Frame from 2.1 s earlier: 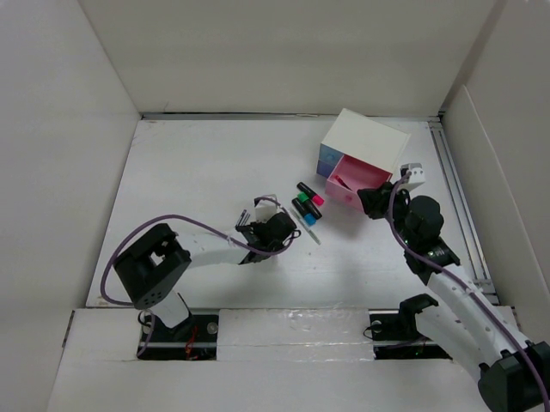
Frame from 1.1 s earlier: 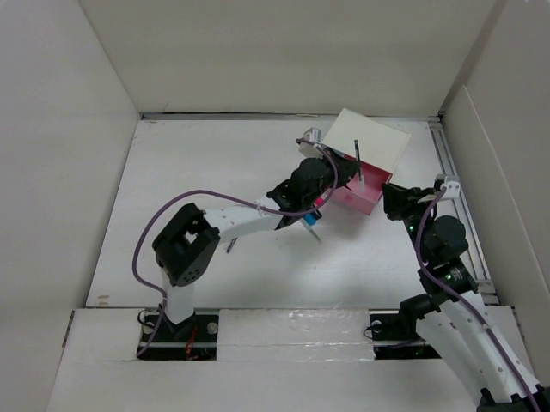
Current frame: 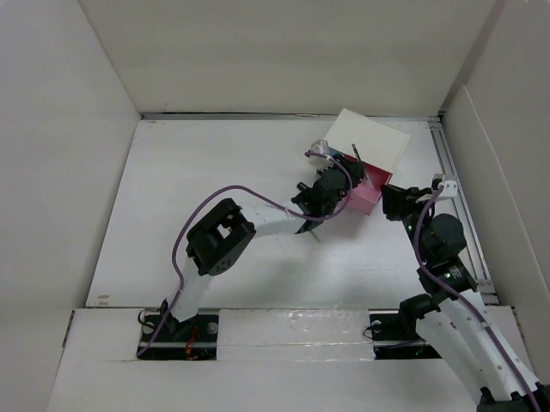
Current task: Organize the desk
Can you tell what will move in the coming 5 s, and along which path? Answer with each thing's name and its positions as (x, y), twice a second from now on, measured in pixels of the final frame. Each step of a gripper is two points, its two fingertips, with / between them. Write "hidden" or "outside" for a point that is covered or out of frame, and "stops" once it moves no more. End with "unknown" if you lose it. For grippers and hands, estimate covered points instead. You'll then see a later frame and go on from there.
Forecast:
pink-capped highlighter: (310, 194) (310, 194) (310, 194) (310, 194) (310, 194) (315, 190) (326, 182) stops
green-capped highlighter: hidden hidden (309, 206) (309, 206) (309, 206) (314, 203) (325, 196) stops
blue-capped highlighter: hidden hidden (303, 212) (303, 212) (303, 212) (303, 212) hidden (321, 203) stops
clear pen with dark tip: (362, 166) (353, 188) (351, 186) (351, 186) (351, 186) (351, 186) (351, 186) hidden (351, 186) (351, 186) hidden
pale translucent pen: (305, 227) (305, 227) (305, 227) (305, 227) (305, 227) (305, 225) (313, 207) (337, 171) (356, 172) (356, 174) hidden
robot's left gripper: (359, 165)/(363, 163) (351, 166)/(359, 163) (299, 206)/(304, 204) (272, 209)/(284, 207) (257, 203)/(272, 202) (246, 207)/(262, 206) (245, 207)/(260, 206) (247, 207)/(262, 207) (249, 208)/(263, 207) (249, 208)/(264, 207) (246, 210)/(251, 209)
robot's right gripper: (382, 184)/(386, 184) (380, 185)/(381, 185) (367, 188)/(367, 188) (322, 227)/(329, 224) (314, 237)/(322, 234) (313, 236)/(319, 234) (308, 242)/(308, 242) (352, 184)/(352, 184) (369, 184)/(369, 184) (365, 188)/(369, 187) (360, 178)/(360, 178)

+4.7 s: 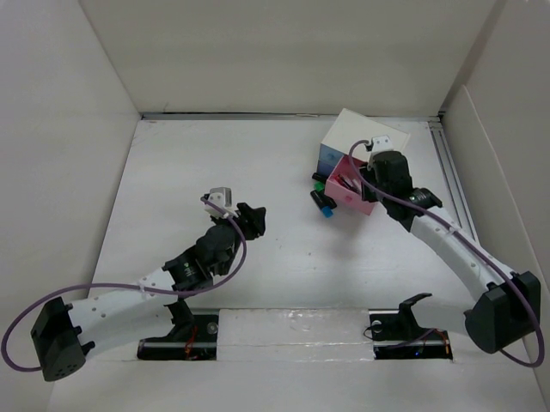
robot's left gripper: (249, 208)/(263, 207) (235, 214)/(239, 212) (237, 239)/(245, 237) (233, 237)/(241, 235) (234, 231)/(242, 230) (233, 232)/(241, 230) (232, 222)/(241, 220) (230, 223)/(239, 221) (231, 227)/(239, 225) (235, 229)/(240, 228) (249, 230)/(251, 230)
robot's right gripper: (365, 186)/(371, 185) (348, 179)/(348, 179) (319, 204)/(323, 202) (315, 203)/(320, 200) stops

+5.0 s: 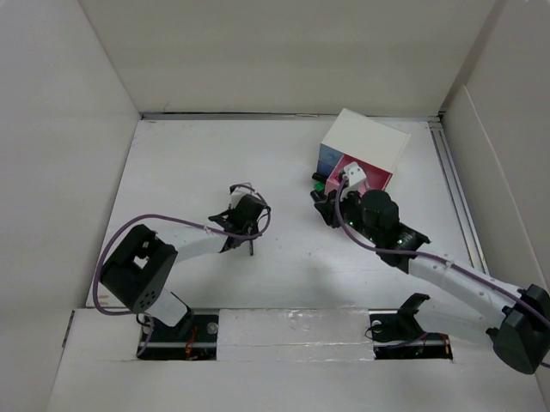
dark grey pen: (251, 234) (316, 192) (357, 162) (359, 164) (357, 177) (356, 182) stops
clear pen with blue-grey end: hidden hidden hidden hidden hidden (226, 223) (226, 223) (226, 223) hidden (231, 220) (283, 192)
robot's left gripper: (251, 230)/(253, 229) (314, 173)/(316, 172) (358, 160)/(359, 159) (358, 159)/(360, 158) (355, 164)/(361, 159) (344, 159)/(347, 157) (208, 208)/(218, 199) (209, 228)/(223, 220) (218, 222)/(228, 218) (228, 217)/(231, 216) (251, 204)/(254, 203)
robot's right gripper: (315, 203)/(319, 201) (362, 188)/(368, 186) (369, 192)/(374, 189) (368, 193)/(374, 190) (366, 193)/(371, 191) (363, 192)/(363, 192) (339, 202)/(343, 200) (333, 202)/(339, 199) (331, 202)/(336, 199) (331, 202)/(337, 199) (337, 200)/(342, 197)

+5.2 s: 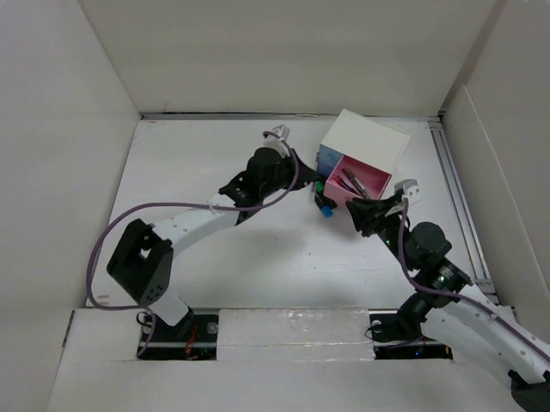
pink drawer: (357, 185) (357, 185) (357, 185) (357, 185) (357, 185) (357, 185) (357, 185) (361, 179) (363, 174) stops
clear pen with blue-grey end: (315, 174) (352, 166) (360, 164) (360, 171) (357, 184) (356, 184) (356, 184) (361, 179) hidden hidden hidden
robot's left gripper: (313, 174)/(315, 173) (357, 162)/(359, 161) (358, 161)/(360, 160) (354, 166)/(361, 162) (351, 160)/(353, 159) (344, 196)/(346, 196) (349, 205)/(351, 205) (359, 196)/(361, 196) (364, 179)/(367, 179) (367, 175)/(369, 175) (331, 193)/(340, 194)
robot's right gripper: (347, 200)/(352, 198) (368, 200)/(373, 198) (368, 200)/(373, 198) (365, 200)/(370, 199) (368, 199)/(368, 199) (364, 199)/(364, 199) (367, 194)/(367, 194) (367, 194)/(367, 194) (371, 193)/(371, 193) (372, 192)/(372, 192) (363, 193)/(363, 193)

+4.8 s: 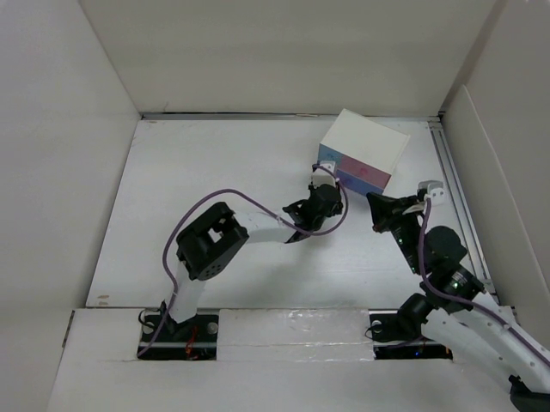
white drawer cabinet: (363, 149) (363, 149) (363, 149) (363, 149) (363, 149) (363, 150) (362, 151) (358, 155) (353, 159) (352, 160) (349, 155)
pink drawer: (363, 172) (363, 172) (363, 172) (363, 172) (363, 172) (363, 172) (361, 173) (355, 177) (349, 182) stops
wide dark blue drawer: (350, 178) (350, 178) (350, 178) (350, 178) (350, 178) (346, 183) (340, 190) (331, 199) (325, 204) stops
blue-capped highlighter: hidden hidden (321, 203) (321, 203) (321, 203) (320, 206) (315, 214) (305, 228) (300, 234) stops
robot's left gripper: (333, 196)/(341, 196) (341, 188)/(353, 190) (341, 180)/(351, 183) (344, 182)/(351, 184) (347, 181)/(351, 182) (341, 186)/(345, 187) (332, 199)/(336, 200) (319, 211)/(323, 212) (314, 216)/(318, 218) stops
robot's right gripper: (368, 192)/(368, 192) (363, 192)/(363, 192) (364, 192)/(364, 192) (363, 193)/(363, 193) (360, 194)/(360, 194) (361, 193)/(361, 193) (355, 197)/(355, 197) (355, 199)/(355, 199) (349, 202)/(349, 202) (353, 181)/(353, 181) (352, 176)/(352, 176)

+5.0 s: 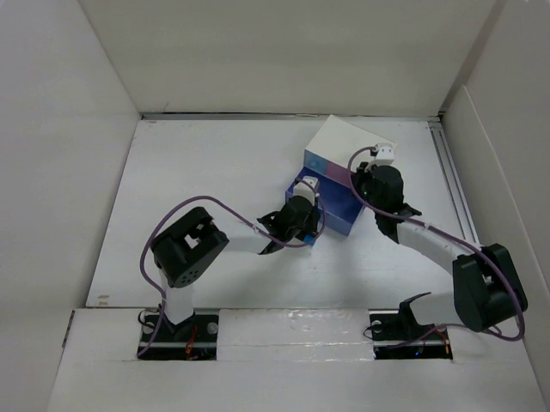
blue-capped highlighter: (300, 235) (299, 236) (298, 238) (297, 239) (297, 239) (294, 239) (291, 237) (291, 232) (304, 206) (323, 197) (328, 199)
robot's left gripper: (316, 215)/(320, 216) (315, 216)/(319, 217) (303, 222)/(319, 225) (300, 185)/(306, 185) (258, 192)/(266, 192) (255, 189)/(263, 189) (257, 190)/(263, 190) (251, 189)/(255, 188) (252, 190)/(256, 189) (264, 199)/(268, 199) (264, 198)/(268, 198)
robot's right gripper: (352, 176)/(352, 176) (351, 174)/(351, 174) (351, 170)/(355, 170) (341, 189)/(341, 189) (309, 246)/(319, 240) (302, 249)/(310, 244) (296, 247)/(308, 239) (298, 248)/(303, 245) (306, 217)/(312, 214) (332, 195)/(342, 192) (316, 226)/(323, 222)

